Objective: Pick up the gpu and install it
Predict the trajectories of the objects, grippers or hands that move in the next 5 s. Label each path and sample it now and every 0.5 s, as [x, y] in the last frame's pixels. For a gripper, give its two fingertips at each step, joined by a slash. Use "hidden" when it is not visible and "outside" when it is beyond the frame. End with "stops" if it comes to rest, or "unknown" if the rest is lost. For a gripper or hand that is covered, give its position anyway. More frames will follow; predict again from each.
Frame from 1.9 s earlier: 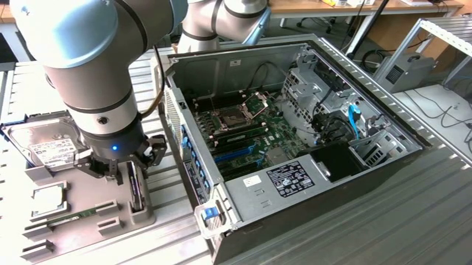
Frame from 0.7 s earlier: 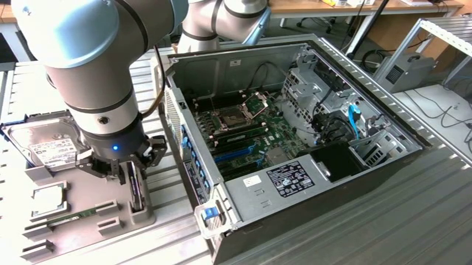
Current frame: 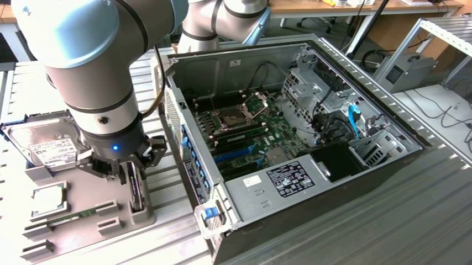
black graphics card: [134, 182] [134, 182] [133, 182] [133, 182] [133, 181] [133, 179] [132, 177] [131, 175] [131, 172] [130, 169] [128, 166]
gripper: [144, 175]/[126, 179] [141, 176]/[130, 179] [140, 176]/[130, 179] [140, 176]/[130, 179] [140, 176]/[130, 179] [140, 175]/[130, 177] [139, 172]/[129, 174] [138, 169]/[128, 171] [137, 165]/[126, 167] [135, 161]/[125, 163] [134, 156]/[123, 158]

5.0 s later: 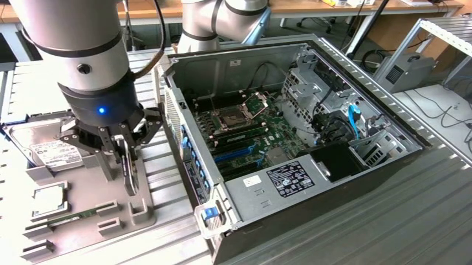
black graphics card: [128, 166] [127, 162] [126, 158] [125, 155] [124, 152] [123, 149] [122, 146] [121, 143] [120, 140] [119, 135] [118, 131]
gripper: [134, 156]/[123, 158] [133, 151]/[121, 154] [131, 147]/[120, 150] [130, 143]/[118, 146] [129, 140]/[117, 142] [128, 136]/[116, 138] [127, 133]/[115, 135] [127, 130]/[114, 132] [125, 126]/[113, 128] [124, 122]/[111, 124] [123, 118]/[110, 120]

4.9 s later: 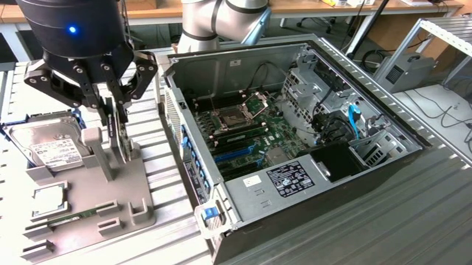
black graphics card: [118, 132] [117, 129] [115, 126] [115, 122] [114, 118] [114, 117] [115, 116] [117, 115] [120, 114] [124, 112] [129, 111]
gripper: [123, 119]/[110, 121] [122, 115]/[109, 117] [121, 112]/[108, 114] [120, 108]/[106, 110] [119, 105]/[105, 107] [119, 104]/[105, 106] [120, 104]/[106, 106] [123, 103]/[108, 105] [125, 102]/[112, 105] [129, 101]/[115, 103] [133, 100]/[119, 102]

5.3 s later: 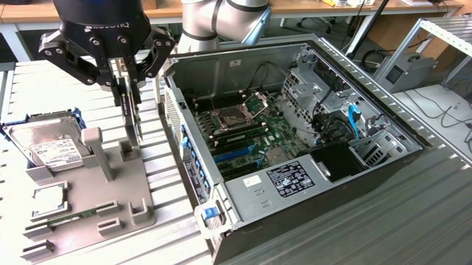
black graphics card: [131, 110] [137, 107] [143, 106] [148, 104] [153, 103] [158, 101] [162, 100] [167, 98] [171, 97] [176, 96] [181, 94]
gripper: [137, 99]/[123, 101] [143, 97]/[130, 99] [148, 96]/[135, 98] [153, 95]/[140, 96] [158, 93]/[145, 95] [163, 91]/[151, 93] [167, 90]/[154, 92] [170, 89]/[158, 91] [176, 88]/[164, 89] [180, 87]/[168, 88] [185, 85]/[174, 87]

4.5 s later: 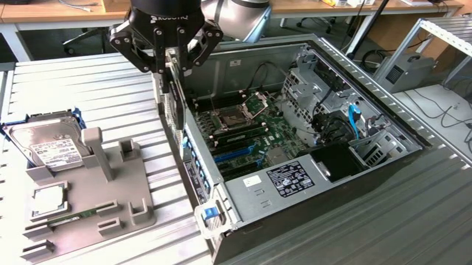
black graphics card: [176, 96] [181, 94] [185, 93] [189, 92] [192, 91] [197, 89] [204, 87] [211, 85] [219, 82] [224, 81] [229, 79]
gripper: [180, 87]/[168, 88] [185, 85]/[174, 87] [188, 85]/[177, 86] [192, 84]/[181, 85] [195, 83]/[184, 84] [198, 82]/[187, 84] [205, 80]/[194, 82] [211, 79]/[200, 80] [219, 77]/[209, 78] [227, 75]/[216, 76] [230, 74]/[220, 75]

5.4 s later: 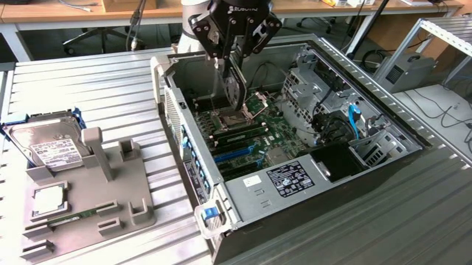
black graphics card: [232, 78] [238, 76] [243, 74] [247, 72] [251, 71] [254, 69] [257, 68] [260, 67] [262, 66] [265, 65] [268, 64]
gripper: [234, 72]/[224, 73] [239, 71]/[230, 72] [244, 69]/[234, 70] [249, 67]/[240, 68] [253, 66]/[244, 67] [257, 64]/[248, 65] [261, 63]/[252, 64] [263, 62]/[254, 63] [265, 60]/[257, 61] [270, 59]/[261, 60] [272, 58]/[263, 59]

